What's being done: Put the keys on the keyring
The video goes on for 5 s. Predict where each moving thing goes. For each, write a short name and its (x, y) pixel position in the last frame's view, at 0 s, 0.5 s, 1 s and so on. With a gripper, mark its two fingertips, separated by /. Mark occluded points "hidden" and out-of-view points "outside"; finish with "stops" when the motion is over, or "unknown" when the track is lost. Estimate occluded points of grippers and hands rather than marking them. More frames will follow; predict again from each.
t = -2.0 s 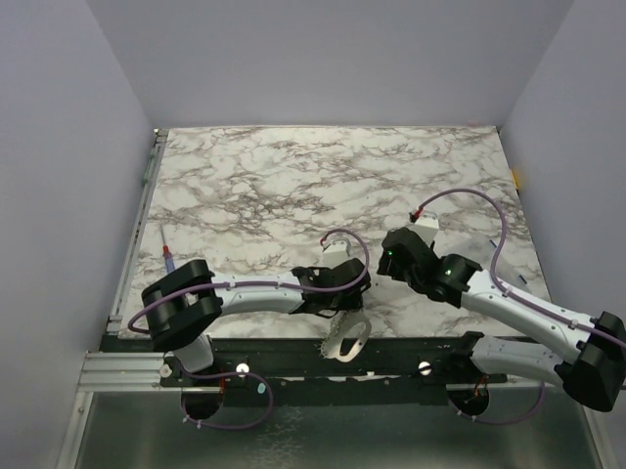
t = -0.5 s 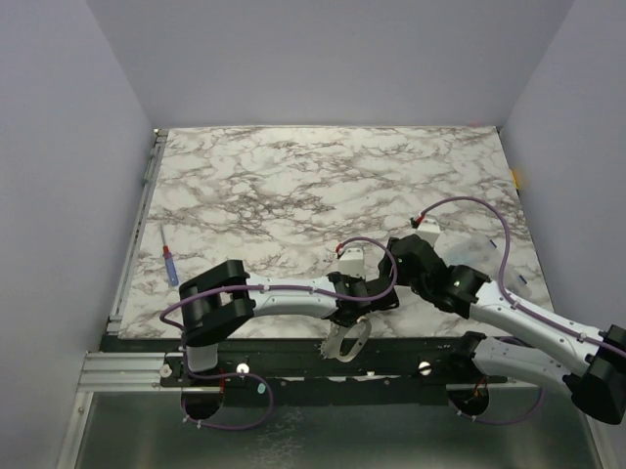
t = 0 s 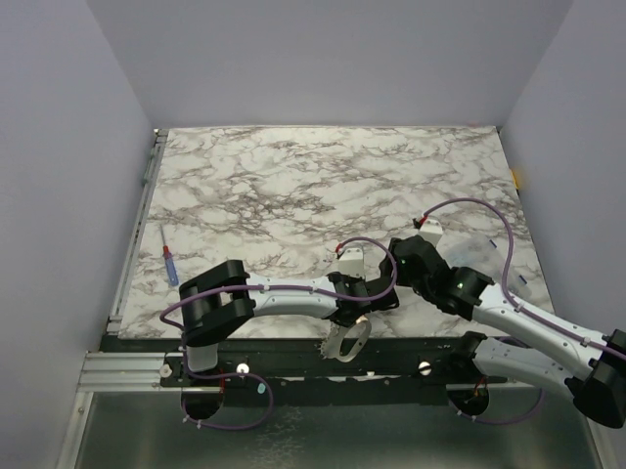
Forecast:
metal keyring holder plate: (346, 336) (343, 336) (342, 332) (345, 309) (334, 281) (326, 283) (318, 285) stops
robot's left gripper: (350, 303)/(354, 303) (352, 305)/(353, 305) (353, 304)/(353, 304) (350, 279)/(350, 279) (342, 265)/(342, 265) (326, 263)/(326, 263) (323, 272)/(323, 272) (324, 273)/(324, 273) (324, 274)/(324, 274) (310, 263)/(331, 267) (281, 234)/(303, 247)
robot's right gripper: (382, 263)/(402, 266) (380, 263)/(400, 266) (381, 261)/(400, 264) (378, 249)/(397, 250) (354, 257)/(367, 241) (340, 294)/(342, 269) (331, 293)/(332, 269) (321, 288)/(321, 270) (318, 279)/(318, 278) (319, 278)/(319, 276) (325, 273)/(325, 272)

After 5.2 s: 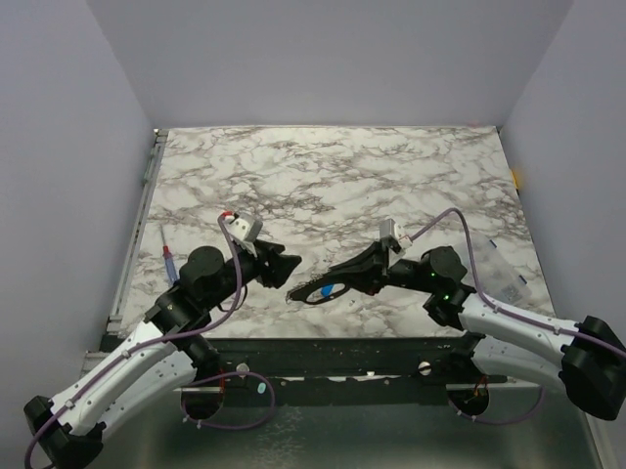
metal keyring holder plate: (319, 289) (319, 289) (319, 291) (319, 293) (320, 290) (320, 286) (318, 282) (312, 279) (297, 278) (284, 268) (286, 269)
robot's left gripper: (286, 246)/(301, 257) (301, 259)/(306, 270) (312, 266)/(316, 278) (321, 272)/(323, 277) (323, 271)/(323, 271) (325, 267)/(325, 267) (323, 264)/(323, 264) (317, 266)/(317, 266) (299, 265)/(299, 265) (283, 255)/(283, 255) (287, 260)/(287, 260)
robot's right gripper: (328, 271)/(328, 269) (325, 268)/(325, 267) (324, 268)/(324, 266) (323, 271)/(323, 270) (323, 269)/(324, 268) (323, 280)/(324, 268) (323, 288)/(324, 277) (325, 291)/(327, 274) (333, 265)/(348, 252) (328, 295)/(335, 280) (326, 307)/(326, 290)

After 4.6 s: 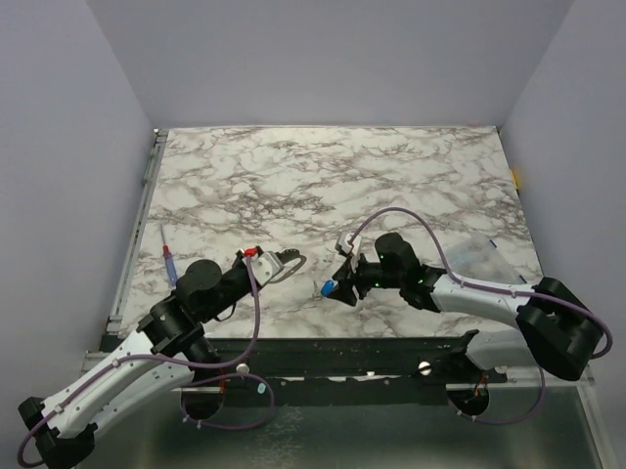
metal keyring holder plate: (283, 267) (287, 270) (291, 273) (291, 273) (291, 273) (291, 273) (291, 273) (291, 273) (292, 274) (298, 281) (306, 292)
key with blue tag: (324, 289) (323, 290) (323, 290) (321, 290) (319, 288) (318, 285) (319, 286) (319, 285) (321, 282) (330, 269) (338, 259)
robot's left gripper: (282, 256)/(282, 256) (289, 261)/(289, 261) (290, 262)/(290, 262) (290, 262)/(290, 262) (290, 262)/(290, 262) (290, 262)/(290, 262) (290, 262)/(290, 262) (290, 261)/(290, 261) (290, 261)/(290, 261) (292, 264)/(292, 264) (308, 283)/(308, 283)
robot's right gripper: (326, 294)/(332, 278) (326, 308)/(326, 292) (320, 301)/(321, 286) (318, 298)/(319, 286) (318, 292)/(318, 290) (318, 292)/(318, 288) (319, 294)/(320, 287) (321, 291)/(322, 287) (322, 288)/(322, 288) (326, 275)/(326, 275) (335, 259)/(335, 259)

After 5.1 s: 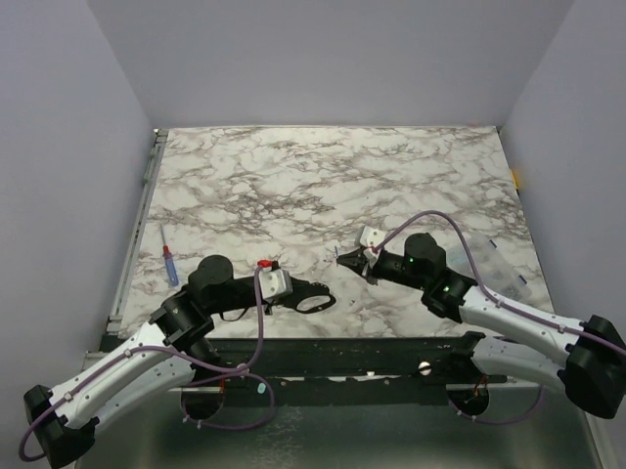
metal keyring holder plate: (308, 297) (312, 308) (316, 308) (317, 302) stops
key with blue tag: (339, 257) (339, 262) (338, 269) (337, 275) (335, 277) (330, 277) (328, 277) (325, 279) (323, 282) stops
robot's left gripper: (311, 287)/(311, 287) (317, 297)/(317, 297) (323, 294)/(323, 294) (323, 289)/(323, 289) (320, 287)/(320, 287) (321, 289)/(321, 289) stops
robot's right gripper: (338, 258)/(338, 258) (339, 263)/(339, 263) (340, 268)/(340, 268) (339, 278)/(339, 278) (339, 280)/(339, 280) (333, 279)/(333, 279) (330, 280)/(330, 280) (328, 283)/(328, 283) (327, 285)/(327, 285) stops

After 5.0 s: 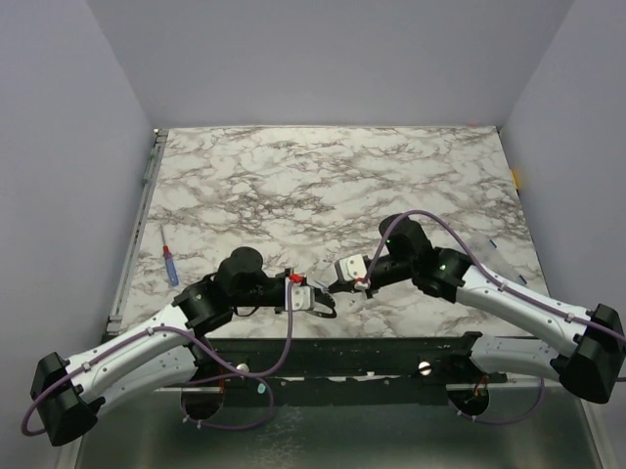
metal keyring holder plate: (316, 302) (316, 300) (318, 300) (336, 312) stops
key with blue tag: (324, 286) (325, 282) (325, 280) (315, 303) (312, 310) (312, 310) (312, 310) (312, 310) hidden (312, 310) (312, 310)
robot's left gripper: (321, 293)/(321, 293) (320, 288)/(320, 288) (319, 283)/(319, 283) (320, 279)/(320, 279) (319, 271)/(322, 276) (339, 276)/(348, 282) (353, 275)/(363, 280) (354, 280)/(360, 284) (347, 283)/(358, 291) (353, 323)/(356, 339) (363, 328)/(364, 336)
robot's right gripper: (329, 290)/(329, 290) (328, 286)/(328, 286) (329, 286)/(329, 284) (331, 283)/(331, 282) (336, 271)/(349, 257) (357, 257)/(388, 256) (383, 238)/(415, 244) (387, 245)/(417, 250) (395, 253)/(426, 259) (393, 246)/(423, 254) (390, 245)/(421, 252)

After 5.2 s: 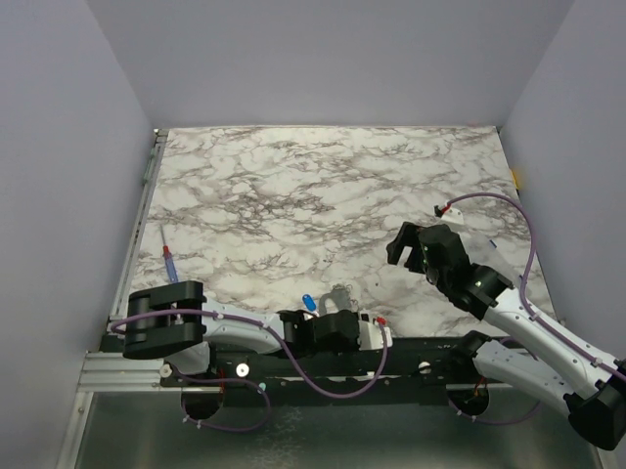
robot's left gripper: (360, 328)/(362, 337) (358, 328)/(359, 336) (359, 333)/(359, 333) (361, 328)/(361, 328) (357, 314)/(357, 314) (351, 299)/(351, 299) (343, 302)/(343, 302) (321, 284)/(321, 284) (287, 256)/(287, 256) (270, 239)/(270, 239) (268, 235)/(268, 235)
robot's right gripper: (390, 244)/(420, 252) (388, 245)/(418, 252) (388, 245)/(417, 252) (387, 243)/(417, 249) (377, 242)/(405, 237) (364, 251)/(382, 228) (361, 283)/(364, 253) (347, 258)/(358, 241) (324, 279)/(338, 273) (313, 299)/(327, 298) (311, 306)/(322, 305)

